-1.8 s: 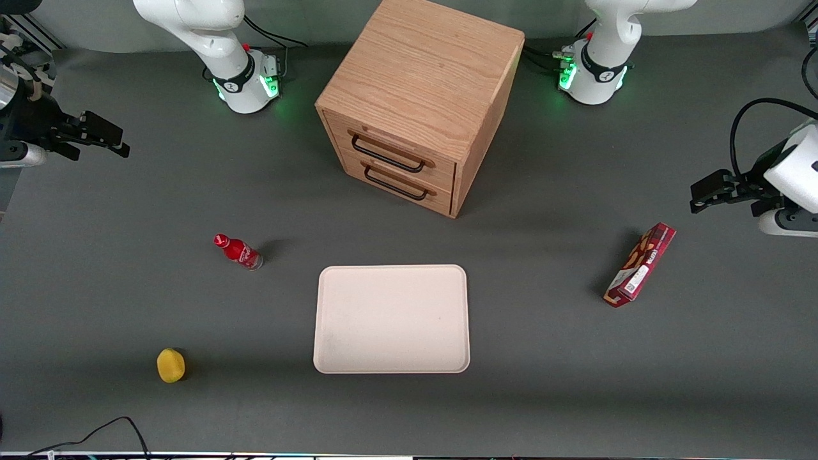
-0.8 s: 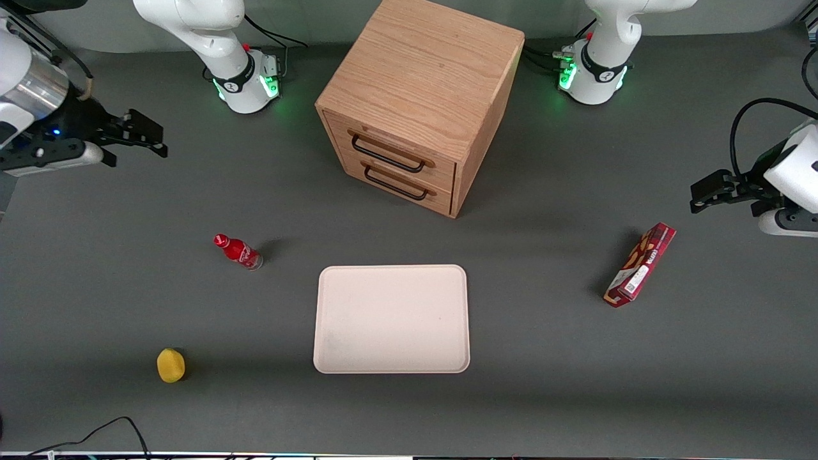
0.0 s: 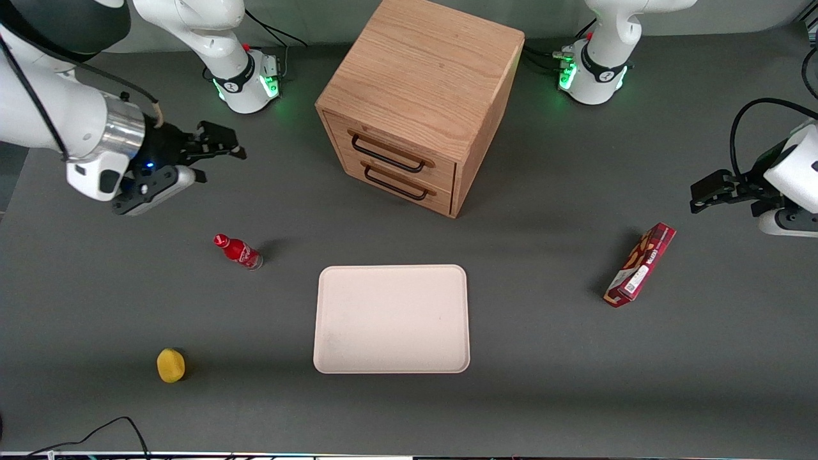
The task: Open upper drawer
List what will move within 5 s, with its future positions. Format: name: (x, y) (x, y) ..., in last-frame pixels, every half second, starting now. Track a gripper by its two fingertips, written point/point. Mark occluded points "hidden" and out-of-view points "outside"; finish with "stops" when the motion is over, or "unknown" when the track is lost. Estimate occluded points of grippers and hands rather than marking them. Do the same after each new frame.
gripper: (207, 176)/(243, 154) (261, 170)/(293, 135) (324, 171)/(350, 126) (351, 191)/(374, 148) (373, 192)/(392, 151) (379, 204)/(396, 164) (381, 204)/(396, 165) (379, 195)/(393, 157) stops

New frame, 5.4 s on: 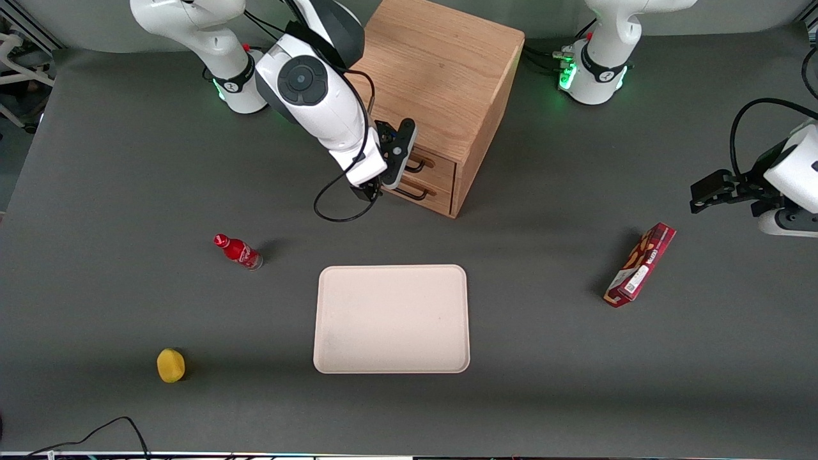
wooden upper drawer with black handle: (414, 102) (414, 102) (414, 102) (413, 104) (412, 107) (400, 130) (391, 148) (383, 165) (374, 181) (369, 192) (364, 201)
gripper: (379, 193)/(393, 155) (379, 196)/(393, 159) (381, 199)/(394, 163) (381, 199)/(394, 163) (378, 207)/(392, 171) (365, 238)/(382, 201) (348, 261)/(367, 224) (335, 278)/(355, 241) (330, 295)/(350, 258) (324, 305)/(344, 267) (315, 317)/(336, 279)

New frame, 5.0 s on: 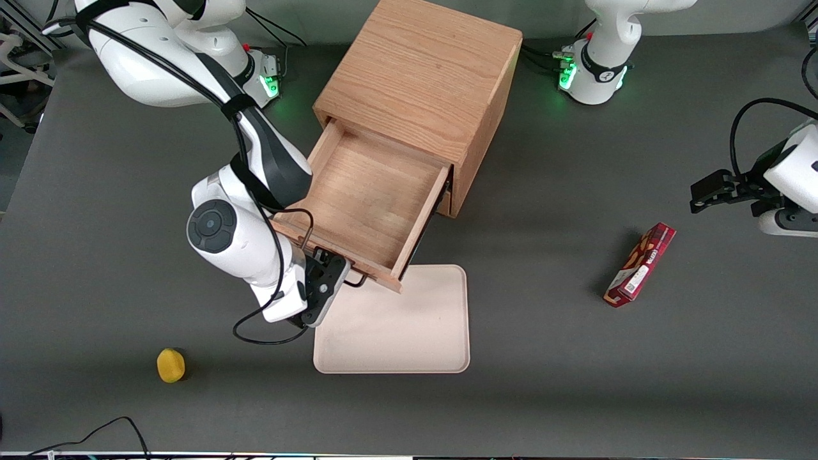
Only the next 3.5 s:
gripper: (317, 317)/(337, 278) (311, 318)/(332, 280) (301, 314)/(323, 274) (286, 288)/(308, 245) (211, 232)/(246, 190) (118, 195)/(165, 165) (83, 181)/(134, 156) (68, 184)/(119, 175)

